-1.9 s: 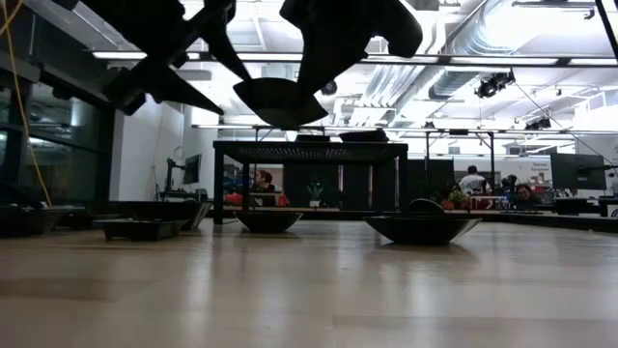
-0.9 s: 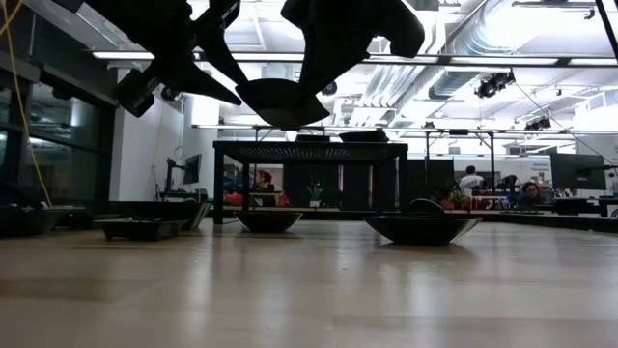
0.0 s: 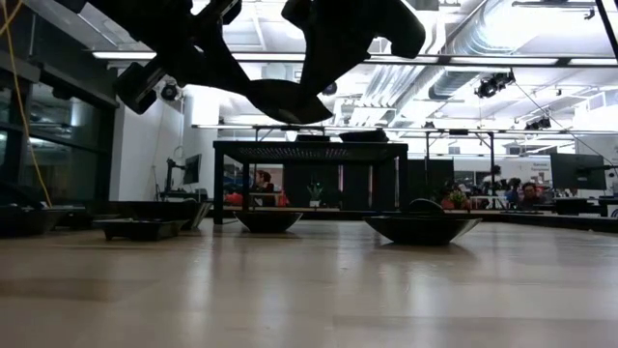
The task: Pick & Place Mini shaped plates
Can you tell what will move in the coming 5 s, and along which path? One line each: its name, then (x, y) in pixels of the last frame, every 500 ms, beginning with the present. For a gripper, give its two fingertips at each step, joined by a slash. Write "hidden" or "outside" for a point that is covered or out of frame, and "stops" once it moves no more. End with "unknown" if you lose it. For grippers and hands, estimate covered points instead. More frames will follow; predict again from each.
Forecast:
black mini oval plate: (288, 102) (290, 101) (283, 90) (276, 102) (270, 114) (265, 122) (264, 126) (263, 130) stops
robot's left gripper: (251, 88)/(249, 90) (250, 89)/(250, 89) (249, 90)/(249, 90) (251, 92)/(251, 92) (254, 111)/(253, 111) (249, 123)/(249, 123) (251, 108)/(251, 108) (255, 127)/(255, 127) (255, 130)/(255, 130) stops
robot's right gripper: (304, 99)/(304, 99) (304, 98)/(304, 98) (305, 95)/(299, 91) (339, 46)/(331, 41) (384, 83)/(376, 80) (403, 144)/(396, 137) (395, 146)/(390, 139) (392, 144)/(386, 138) stops

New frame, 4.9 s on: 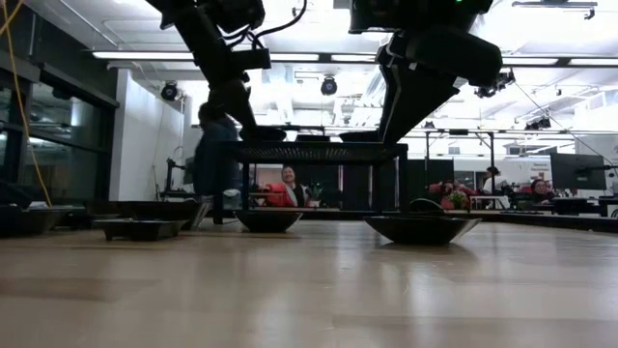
robot's left gripper: (254, 131)/(254, 131) (258, 138)/(258, 138) (258, 136)/(258, 139) (258, 125)/(256, 130) (262, 111)/(258, 116) (267, 92)/(260, 98) (260, 89)/(251, 98) (288, 99)/(275, 110) (301, 127)/(288, 140) (319, 144)/(306, 156) (319, 144)/(305, 156)
robot's right gripper: (389, 143)/(384, 137) (389, 143)/(384, 137) (389, 143)/(384, 137) (389, 143)/(384, 138) (414, 151)/(407, 145) (435, 145)/(425, 138) (477, 144)/(461, 133) (519, 199)/(492, 185) (506, 222)/(482, 206) (490, 221)/(467, 204) (488, 229)/(464, 214)

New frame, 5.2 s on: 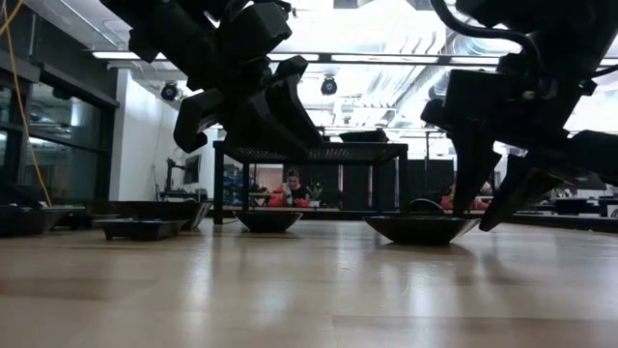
black mini oval plate: (422, 230) (416, 218) (410, 207) (404, 195) (385, 165) (365, 153) (359, 150) (358, 148) (358, 145) (357, 145) (351, 146)
robot's right gripper: (482, 229)/(459, 215) (477, 226)/(468, 221) (477, 226)/(477, 226) (464, 187)/(464, 187) (439, 160)/(439, 159) (417, 151)/(417, 151) (412, 148)/(412, 148) (411, 147)/(411, 147) (411, 147)/(411, 147) (413, 148)/(400, 140) (417, 109)/(403, 97)

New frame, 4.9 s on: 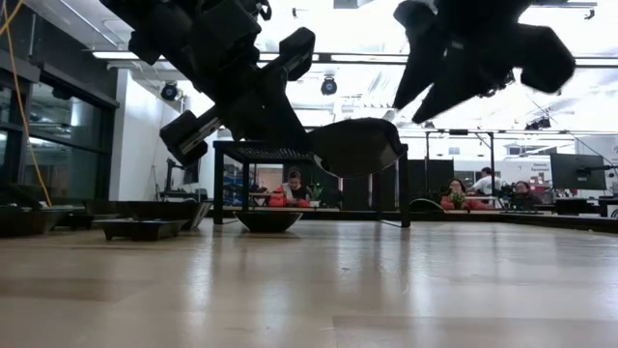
black mini oval plate: (354, 147) (335, 141) (295, 114) (272, 90) (263, 106) (267, 116) (268, 118) (268, 121) (269, 122) stops
robot's left gripper: (308, 149)/(307, 150) (306, 139)/(305, 139) (274, 107)/(274, 107) (254, 83)/(254, 83) (250, 101)/(249, 101) (251, 110)/(251, 110) (252, 113)/(252, 113) (252, 114)/(252, 114) (251, 115)/(251, 115) (250, 115)/(250, 115) (247, 119)/(246, 119)
robot's right gripper: (414, 123)/(397, 110) (440, 102)/(433, 96) (430, 96)/(428, 94) (422, 93)/(420, 94) (421, 135)/(417, 133) (419, 134)/(416, 132) stops

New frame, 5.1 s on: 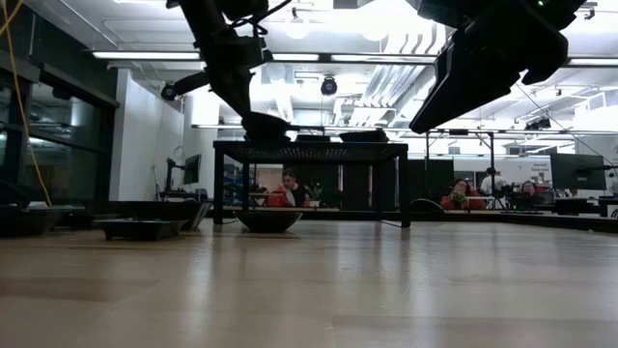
robot's left gripper: (247, 119)/(247, 119) (247, 119)/(246, 119) (247, 119)/(246, 119) (250, 117)/(242, 121) (252, 115)/(238, 123) (251, 113)/(234, 122) (232, 90)/(212, 96) (203, 113)/(175, 123) (192, 128)/(167, 141) stops
robot's right gripper: (416, 131)/(412, 129) (416, 131)/(413, 130) (416, 131)/(412, 129) (416, 131)/(412, 129) (416, 131)/(412, 129) (417, 131)/(413, 130) (440, 146)/(428, 142) (385, 176)/(366, 160) (327, 198)/(313, 179) (310, 227)/(296, 207) (302, 222)/(292, 205)

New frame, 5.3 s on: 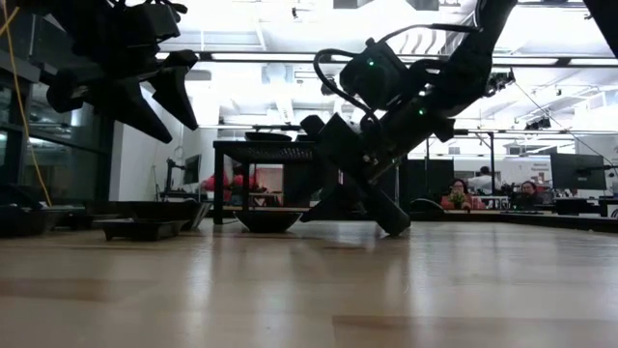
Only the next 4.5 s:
black mini oval plate: (268, 221) (269, 215) (270, 208) (275, 210) (281, 202) (279, 179) (273, 146) stops
robot's left gripper: (195, 127)/(171, 140) (196, 127)/(171, 140) (196, 127)/(171, 140) (196, 127)/(171, 140) (196, 127)/(171, 140) (199, 123)/(172, 135) (211, 112)/(183, 128) (234, 121)/(207, 144) (247, 121)/(219, 150) (253, 113)/(227, 142)
robot's right gripper: (302, 223)/(293, 209) (305, 235)/(297, 222) (305, 234)/(301, 229) (305, 235)/(305, 234) (306, 206)/(306, 206) (310, 188)/(310, 188) (303, 140)/(303, 140) (314, 140)/(314, 140) (314, 142)/(314, 142) (309, 139)/(309, 139)

